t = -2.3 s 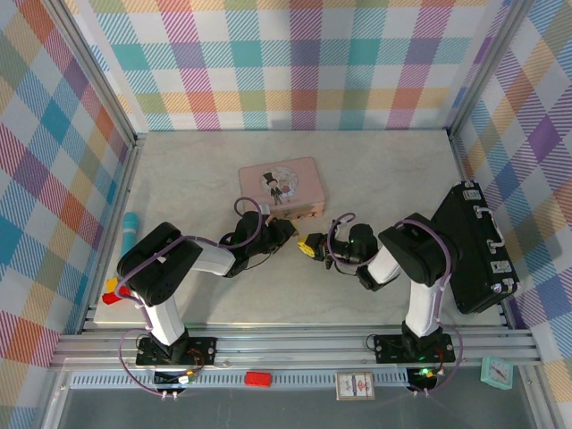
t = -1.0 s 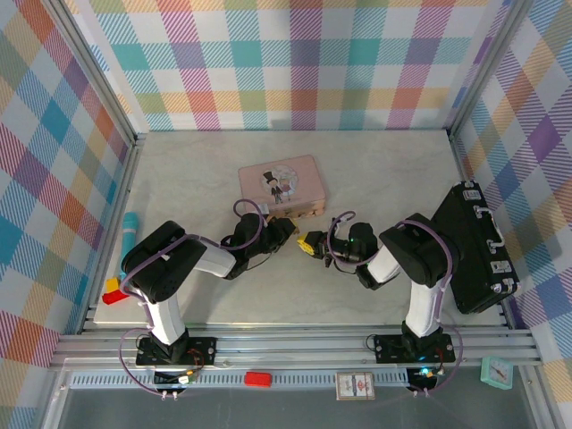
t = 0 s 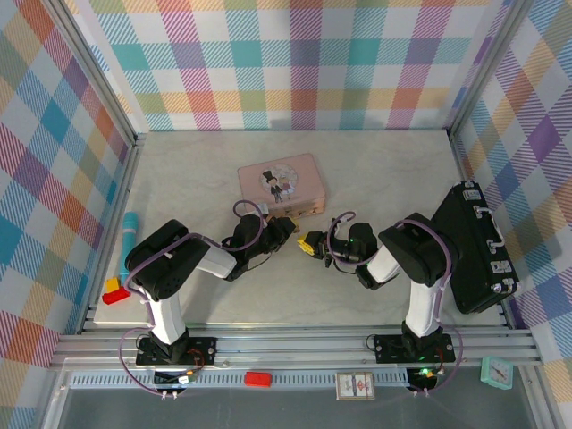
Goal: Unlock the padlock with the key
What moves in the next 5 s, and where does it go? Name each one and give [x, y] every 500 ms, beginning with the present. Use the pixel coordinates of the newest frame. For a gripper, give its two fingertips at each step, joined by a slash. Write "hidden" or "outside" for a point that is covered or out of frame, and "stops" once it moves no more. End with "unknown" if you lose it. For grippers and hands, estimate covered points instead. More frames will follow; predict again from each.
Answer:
robot's right gripper: [300, 239]/[300, 239] [300, 238]/[300, 238] [299, 236]/[299, 237] [299, 236]/[299, 237] [299, 236]/[299, 236] [298, 235]/[298, 236] [297, 233]/[297, 234] [296, 234]/[296, 234] [293, 229]/[293, 229] [291, 225]/[291, 232] [300, 225]/[304, 238]

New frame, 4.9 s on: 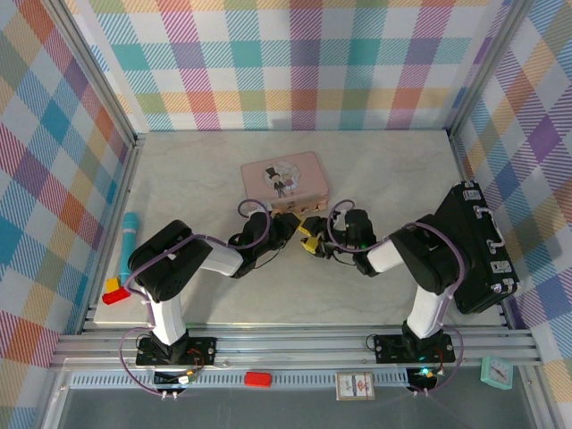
robot's right gripper: [298, 226]/[301, 239] [304, 220]/[313, 226] [300, 254]/[310, 242] [300, 255]/[308, 243] [299, 248]/[305, 240] [299, 243]/[303, 237] [301, 240]/[304, 237] [300, 238]/[302, 236] [299, 238]/[301, 237] [301, 236]/[302, 236] [300, 242]/[300, 242]

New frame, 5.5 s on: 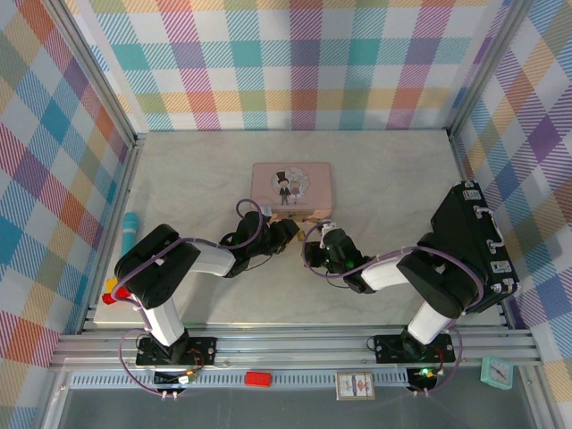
robot's left gripper: [295, 233]/[299, 228] [274, 221]/[282, 214] [228, 208]/[244, 205] [233, 207]/[249, 204] [241, 206]/[255, 203] [247, 206]/[260, 202] stops
robot's right gripper: [302, 247]/[303, 247] [303, 249]/[304, 249] [306, 248]/[313, 248] [294, 225]/[302, 226] [298, 230]/[305, 232] [294, 227]/[301, 229] [292, 226]/[297, 227] [292, 225]/[297, 226] [293, 228]/[298, 229] stops

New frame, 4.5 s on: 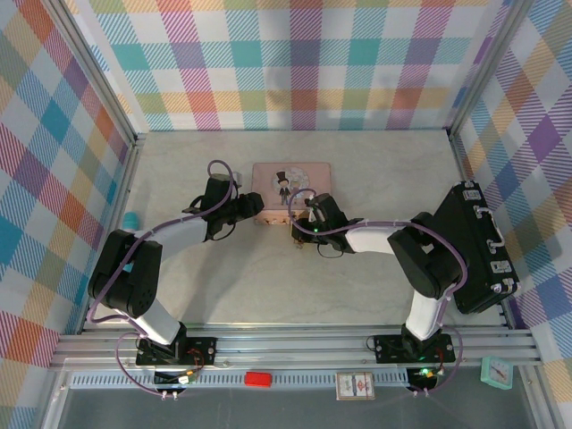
pink case with cartoon picture: [291, 193] [291, 193] [291, 193] [291, 193] [292, 192] [293, 190] [293, 189] [293, 189] [295, 190] [304, 192] [304, 193]
brass padlock: [299, 239] [296, 239] [294, 238] [291, 237] [290, 236] [289, 234] [289, 232] [290, 232] [292, 233] [299, 234] [300, 232]
small key: [299, 246] [297, 246] [294, 247] [291, 246] [289, 245] [287, 243] [286, 241] [287, 242] [290, 243] [292, 242] [295, 239]
robot's left gripper: [251, 206]/[261, 202] [251, 206]/[261, 202] [251, 206]/[261, 202] [251, 209]/[261, 204] [252, 211]/[261, 206] [257, 219]/[267, 213] [242, 188]/[257, 183] [253, 190]/[267, 186] [255, 195]/[266, 190] [266, 205]/[276, 201] [266, 209]/[276, 204]
robot's right gripper: [293, 231]/[298, 231] [291, 231]/[294, 231] [291, 231]/[292, 231] [291, 229]/[291, 230] [290, 229]/[290, 229] [290, 224]/[290, 224] [290, 224]/[291, 224] [291, 224]/[291, 225] [294, 225]/[294, 225] [304, 228]/[304, 228] [311, 228]/[311, 228]

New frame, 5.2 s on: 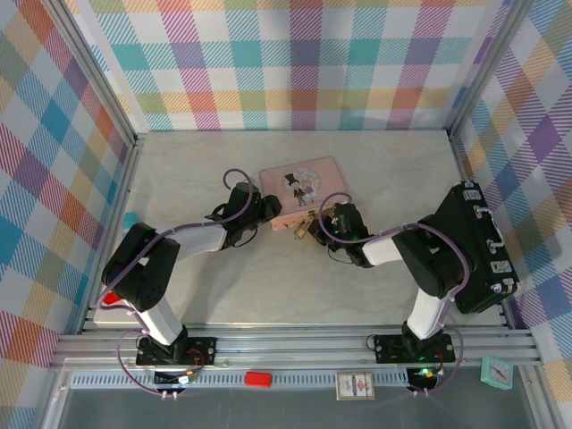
brass padlock: [300, 231] [300, 231] [300, 231] [300, 231] [300, 231] [300, 230] [299, 228] [300, 227] [302, 225] [308, 223] [312, 222]
small key: [296, 238] [295, 238] [295, 238] [295, 238] [295, 238] [295, 237] [293, 234] [295, 233] [295, 230] [301, 228] [306, 226]
robot's right gripper: [310, 227]/[310, 228] [312, 227]/[312, 227] [315, 227]/[318, 231] [312, 227]/[315, 230] [307, 224]/[310, 227] [306, 223]/[308, 226] [307, 222]/[307, 223] [310, 222]/[310, 222] [310, 220]/[311, 220] [317, 217]/[317, 218] [323, 216]/[323, 216]

